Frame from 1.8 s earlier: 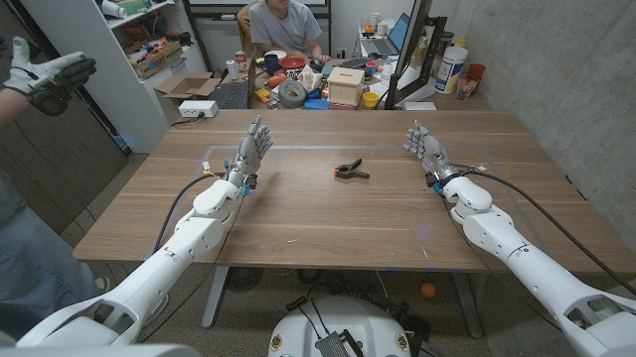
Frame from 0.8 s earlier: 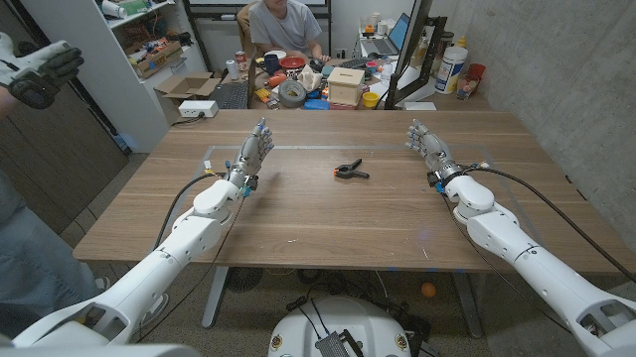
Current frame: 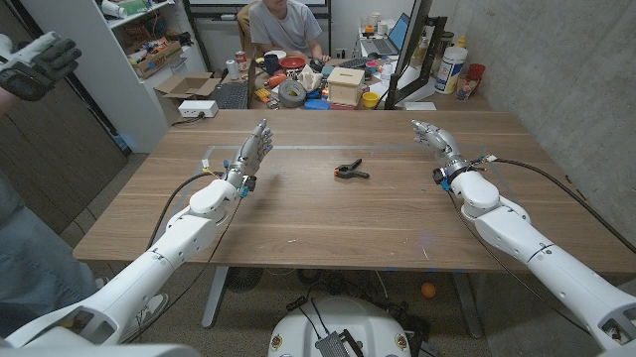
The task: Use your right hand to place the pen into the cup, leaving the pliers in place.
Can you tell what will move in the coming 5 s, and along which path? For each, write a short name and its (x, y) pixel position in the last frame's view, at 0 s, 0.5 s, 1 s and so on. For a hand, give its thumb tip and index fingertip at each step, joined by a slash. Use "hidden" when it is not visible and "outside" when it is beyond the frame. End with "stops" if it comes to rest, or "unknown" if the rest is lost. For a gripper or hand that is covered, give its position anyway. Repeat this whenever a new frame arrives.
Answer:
right robot hand: (412, 121)/(414, 126) (418, 123)/(421, 123) (423, 126)/(428, 121) (426, 130)/(431, 122) (429, 135)/(433, 124) (434, 139)/(437, 127) (439, 142)/(442, 130) (442, 145)/(444, 133) (444, 149)/(445, 138) (449, 154)/(450, 145) (452, 158)/(453, 149)
gloved human hand on the left: (1, 36)/(55, 33) (2, 47)/(54, 37) (3, 58)/(54, 41) (8, 57)/(56, 44) (20, 58)/(64, 50) outside outside outside outside outside outside
gloved human hand on the right: (22, 44)/(75, 42) (23, 44)/(77, 44) (24, 44)/(78, 46) (26, 45)/(79, 47) (26, 45)/(85, 52) (48, 62)/(95, 56) (71, 79)/(105, 61) (82, 93)/(113, 68) (89, 106)/(123, 76) (99, 114)/(134, 85) (105, 120)/(140, 90)

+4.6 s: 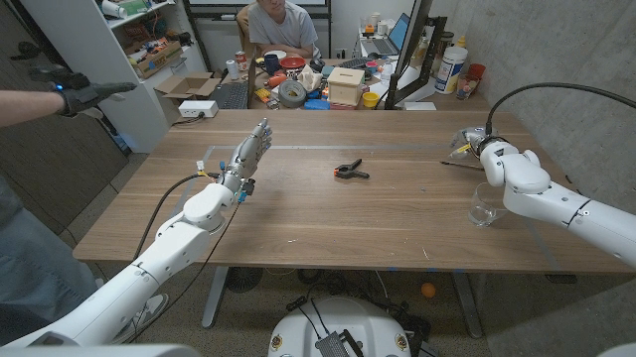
right robot hand: (450, 155)/(451, 146) (452, 159)/(453, 150) (455, 163)/(456, 154) (457, 165)/(458, 156) (457, 166)/(458, 158) (457, 167)/(458, 160) (457, 167)/(458, 161) (458, 167)/(458, 162) (458, 167)/(458, 162) (457, 166)/(457, 161) (456, 161)/(456, 156)
gloved human hand on the right: (101, 116)/(136, 86) (106, 121)/(141, 91) (111, 125)/(145, 95) (115, 128)/(149, 99) (119, 129)/(152, 101) (123, 131)/(156, 107) (127, 133)/(157, 109) (130, 132)/(156, 109) (126, 124)/(154, 103) (119, 116)/(147, 93) (113, 111)/(144, 88)

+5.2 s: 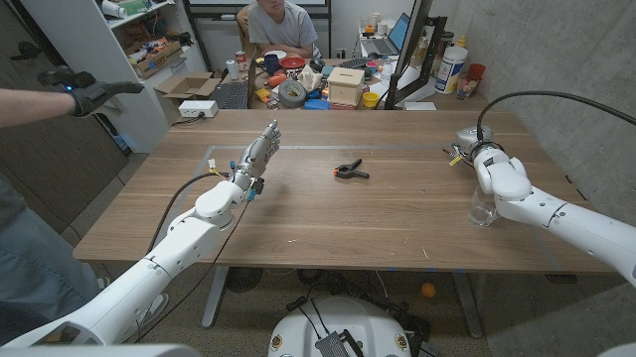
black pen: (460, 160) (460, 156) (459, 152) (455, 150) (453, 149) (456, 147) (464, 144) (472, 141) (480, 141) (491, 145) (500, 151)
left robot hand: (275, 121)/(278, 130) (276, 121)/(279, 130) (278, 120)/(281, 129) (280, 120)/(283, 128) (282, 119)/(285, 128) (284, 120)/(287, 128) (287, 121)/(290, 127) (290, 121)/(292, 127) (293, 119)/(295, 127) stops
right robot hand: (456, 159)/(455, 154) (455, 155)/(454, 150) (454, 150)/(453, 146) (451, 147)/(452, 142) (449, 144)/(452, 140) (454, 141)/(458, 138) (464, 138)/(467, 135) (473, 135)/(476, 132) (481, 134)/(486, 132) (493, 139)/(498, 137) (502, 145)/(507, 144)
gloved human hand on the left: outside outside outside outside outside outside outside (2, 67)/(48, 58) (0, 73)/(38, 60) (0, 77)/(32, 66) outside
gloved human hand on the right: (111, 110)/(143, 86) (107, 105)/(135, 79) (99, 99)/(121, 71) (94, 91)/(116, 67) (87, 82)/(112, 63) (78, 76)/(106, 59) (64, 68)/(93, 53) (50, 61)/(79, 48) (39, 64)/(69, 51) (27, 70)/(57, 57) (13, 74)/(42, 63)

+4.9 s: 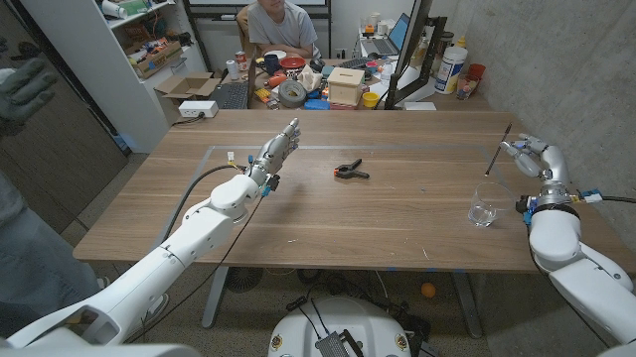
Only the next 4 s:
black pen: (499, 150) (506, 155) (509, 165) (511, 176) (509, 182) (504, 184) (500, 185) (498, 190) (496, 195)
left robot hand: (296, 119)/(299, 128) (299, 119)/(301, 127) (300, 119)/(302, 127) (301, 119)/(303, 128) (304, 120)/(305, 129) (305, 122)/(307, 131) (308, 123)/(309, 132) (311, 119)/(313, 127) (315, 114)/(317, 122)
right robot hand: (501, 144)/(506, 143) (508, 150)/(513, 149) (512, 160)/(517, 159) (514, 172)/(520, 172) (512, 177)/(518, 178) (506, 180)/(512, 180) (504, 180)/(510, 178) (508, 171)/(517, 164) (513, 162)/(524, 151)
gloved human hand on the right: (14, 72)/(43, 60) (7, 82)/(37, 71) (6, 94)/(36, 84) (5, 107)/(37, 98) (4, 106)/(33, 96) (6, 110)/(37, 101) (6, 110)/(37, 102) outside outside

